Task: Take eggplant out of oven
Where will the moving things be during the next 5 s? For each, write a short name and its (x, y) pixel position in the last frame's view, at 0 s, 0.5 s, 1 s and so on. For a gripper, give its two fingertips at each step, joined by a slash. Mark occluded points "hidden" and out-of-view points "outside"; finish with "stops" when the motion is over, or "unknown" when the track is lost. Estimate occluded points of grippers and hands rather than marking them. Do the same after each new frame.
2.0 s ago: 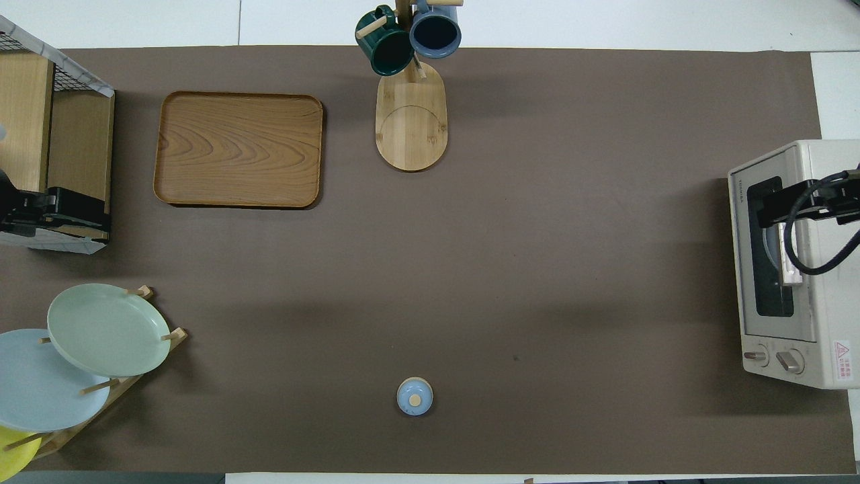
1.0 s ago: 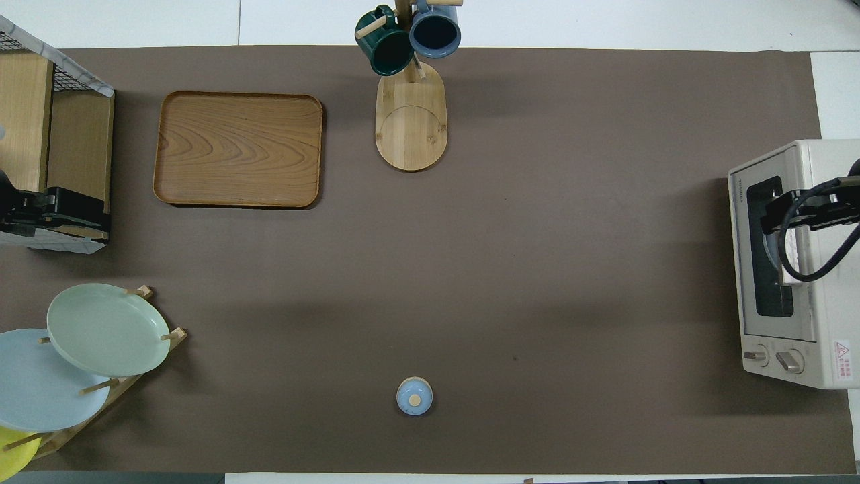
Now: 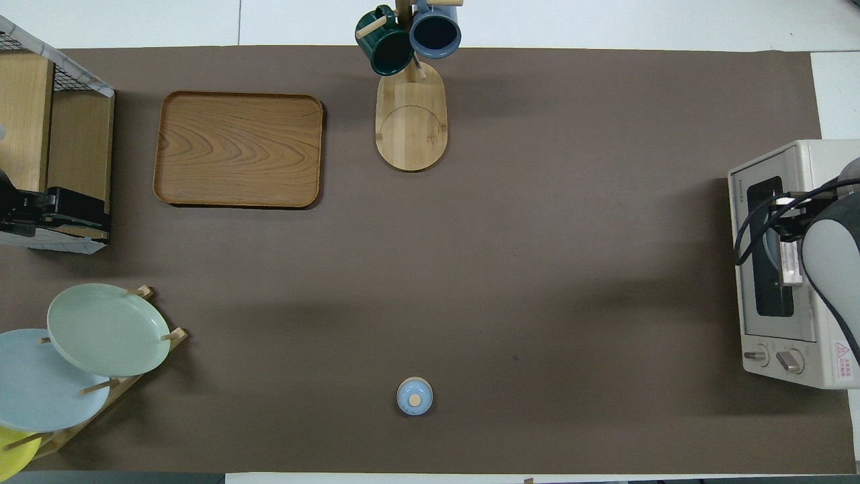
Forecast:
toaster oven door: (773, 247) (773, 247) (764, 247) (733, 248) (706, 250) (699, 252) stops
robot's right gripper: (787, 234)/(786, 234) (785, 240)/(785, 240) (774, 242)/(774, 242) (708, 239)/(707, 239) (658, 238)/(657, 238) (645, 240)/(645, 240) (636, 238)/(635, 238) (638, 230)/(636, 230) (712, 230)/(671, 228) (725, 242)/(690, 241) (718, 250)/(693, 250)

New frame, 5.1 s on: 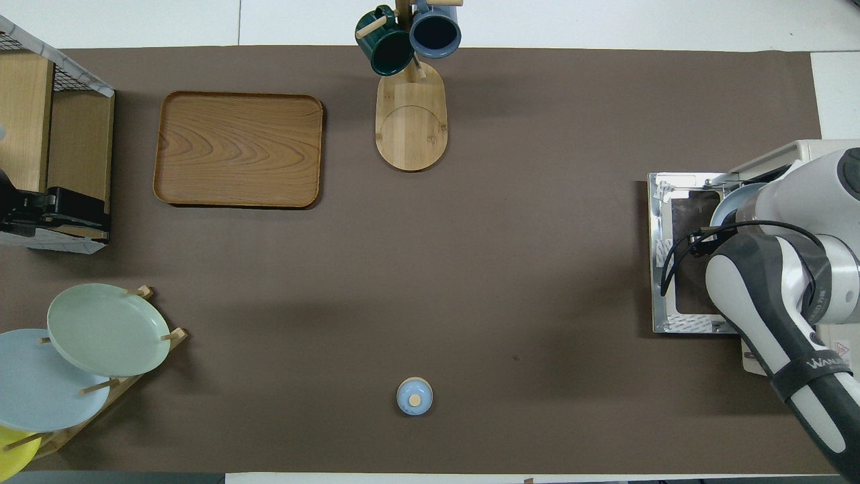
light blue plate: (762, 234) (763, 235) hidden (634, 242) (518, 248) (446, 268) (412, 291) (407, 285) stops
dark purple eggplant: hidden hidden hidden hidden (527, 250) (455, 274) (420, 294) (417, 281) (412, 289) stops
robot's left gripper: (101, 222)/(30, 227) (101, 222)/(30, 227) (101, 222)/(29, 227) (101, 221)/(29, 226) (100, 220)/(28, 225) (97, 216)/(25, 221) (96, 214)/(24, 219) (95, 212)/(23, 218) (112, 205)/(42, 222) (203, 200)/(152, 247) (284, 209)/(267, 271)
robot's right gripper: (716, 251)/(695, 251) (716, 249)/(714, 249) (664, 245)/(663, 245) (577, 247)/(576, 247) (452, 248)/(451, 248) (392, 260)/(390, 259) (362, 288)/(361, 288) (375, 267)/(354, 263) (510, 228)/(510, 228) (623, 249)/(622, 249) (628, 255)/(628, 255)

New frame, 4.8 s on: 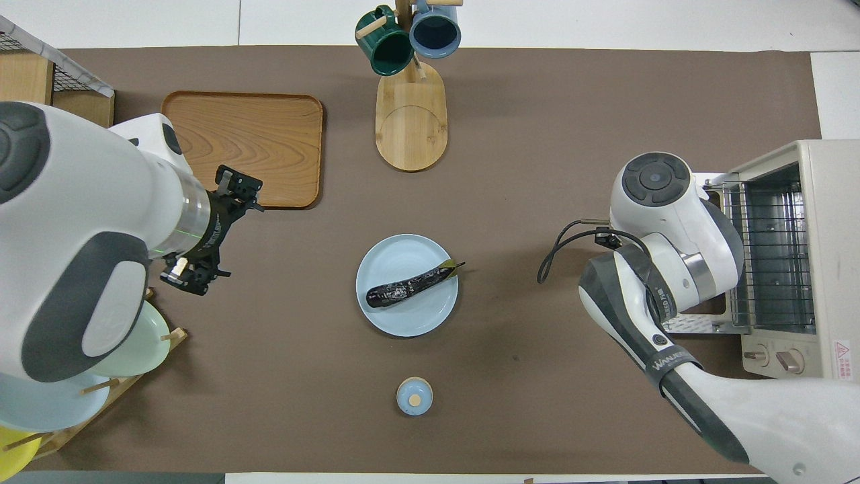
toaster oven door: (696, 253) (696, 253) (696, 253) (716, 250) (759, 248) (772, 247) stops
dark purple eggplant: (411, 286) (411, 286) (411, 286) (411, 286) (411, 286) (411, 286) (412, 280) (337, 244) (252, 203) (215, 166) (223, 143)
robot's left gripper: (254, 207)/(222, 266) (326, 208)/(325, 266) (384, 234)/(393, 285) (402, 256)/(415, 301) (405, 263)/(419, 308) (408, 271)/(417, 303) (408, 273)/(412, 289) (347, 234)/(343, 252) (251, 189)/(238, 202) (219, 163)/(203, 170) (233, 133)/(218, 139)
robot's right gripper: (631, 250)/(631, 250) (633, 256)/(633, 255) (645, 256)/(645, 256) (669, 242)/(668, 242) (763, 234)/(762, 234) (790, 230)/(789, 230) (795, 217)/(792, 217) (816, 209)/(757, 215) (836, 208)/(762, 217) (838, 216)/(764, 225) (844, 217)/(770, 225)

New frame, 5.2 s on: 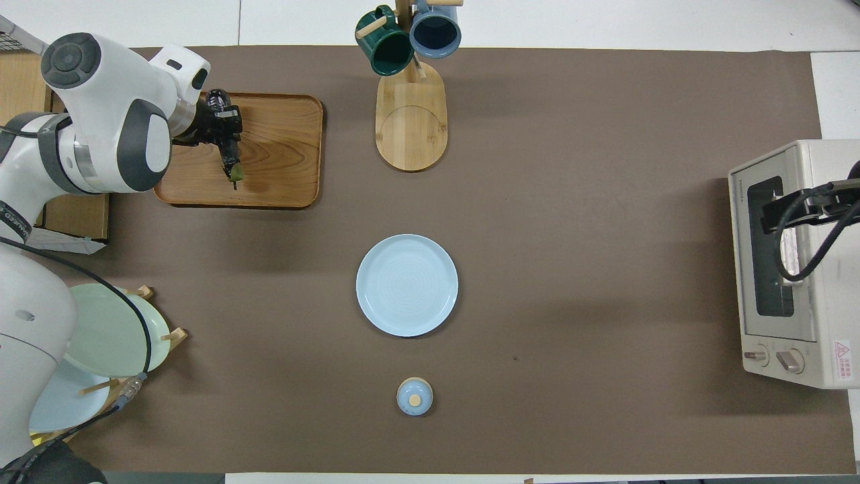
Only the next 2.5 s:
robot's left gripper: (234, 133)/(219, 138) (244, 134)/(210, 142) (196, 124)/(147, 141) (111, 159)/(42, 178) (105, 224)/(33, 239) (108, 228)/(35, 240)

